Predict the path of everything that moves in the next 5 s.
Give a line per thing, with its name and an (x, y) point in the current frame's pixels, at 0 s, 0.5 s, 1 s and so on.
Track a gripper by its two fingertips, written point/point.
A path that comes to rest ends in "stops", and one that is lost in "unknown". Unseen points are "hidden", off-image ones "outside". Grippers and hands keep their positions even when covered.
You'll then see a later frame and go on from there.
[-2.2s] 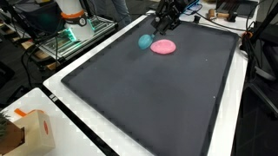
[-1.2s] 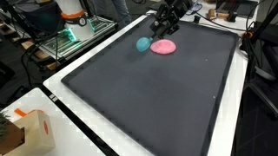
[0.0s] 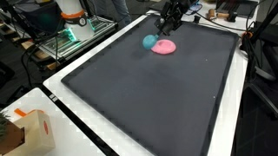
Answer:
teal plastic spoon: (150, 41) (154, 40) (157, 39) (161, 35) (165, 24) (169, 15) (171, 13) (173, 11) (174, 10) (177, 6) (181, 4)
gripper: (160, 29)/(165, 34) (162, 28)/(166, 34) (167, 29)/(170, 33) (171, 21)/(174, 26) (174, 7)/(178, 11) outside outside outside outside outside outside

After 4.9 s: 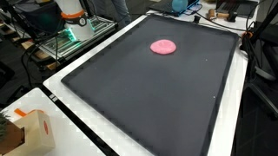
teal plastic spoon: (180, 4) (183, 6) (181, 9) (182, 12) (182, 17) (181, 22) (179, 25) (179, 25) (179, 24) (180, 23) (181, 20)
gripper: outside (187, 1)/outside (184, 7)/outside (184, 10)/(189, 0) (183, 16)/(188, 7) (182, 21)/(187, 12) (180, 23)/(186, 15) (180, 23)/(185, 15) (180, 23)/(186, 15) (179, 23)/(186, 15) (182, 18)/(189, 10)

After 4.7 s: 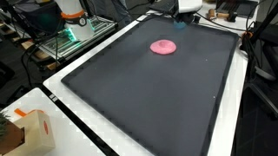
teal plastic spoon: (180, 23) (182, 19) (181, 16) (179, 14) (176, 13) (176, 13) (176, 13) (174, 14) (171, 17) (168, 23) (166, 29)
gripper: (180, 21)/(187, 13) (182, 15)/(190, 7) (184, 9)/(191, 1) (182, 4)/outside (180, 1)/outside (180, 0)/outside (180, 1)/outside (178, 4)/outside (170, 14)/(175, 4) (166, 26)/(171, 17) (165, 29)/(170, 20)

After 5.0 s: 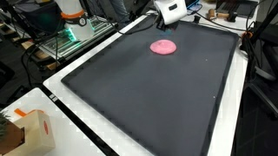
teal plastic spoon: (166, 29) (167, 30) (164, 34) (159, 39) (158, 42) (157, 44) (157, 45) (157, 46) (158, 45) (160, 43) (163, 38)
gripper: (165, 29)/(170, 20) (165, 31)/(168, 21) (160, 37)/(162, 27) (157, 42)/(158, 32) (157, 45)/(157, 36) (157, 47)/(158, 38) (157, 49)/(158, 39) (157, 49)/(158, 40) (157, 48)/(158, 39) (159, 46)/(160, 37) (165, 39)/(165, 28)

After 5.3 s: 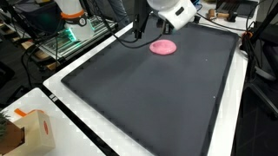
teal plastic spoon: (169, 29) (170, 28) (168, 26) (166, 25) (165, 25) (163, 27) (162, 30) (161, 35) (155, 35) (151, 36) (148, 36)
gripper: (169, 30)/(171, 19) (173, 23)/(175, 13) (171, 19)/(174, 11) (169, 17)/(172, 9) (169, 16)/(172, 9) (169, 15)/(172, 9) (167, 19)/(171, 14) (168, 22)/(173, 22) (162, 23)/(168, 25) (157, 20)/(164, 25) (156, 21)/(162, 27)

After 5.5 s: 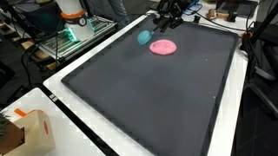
teal plastic spoon: (146, 37) (145, 37) (145, 37) (145, 38) (149, 37) (152, 37) (156, 36) (162, 33) (164, 31) (164, 29) (164, 27)
gripper: (155, 24)/(161, 31) (155, 26)/(160, 33) (155, 26)/(160, 34) (157, 26)/(161, 33) (158, 25)/(162, 32) (162, 25)/(166, 31) (167, 23)/(172, 26) (170, 22)/(175, 22) (176, 22)/(180, 20) (173, 20)/(177, 16) (171, 19)/(175, 14)

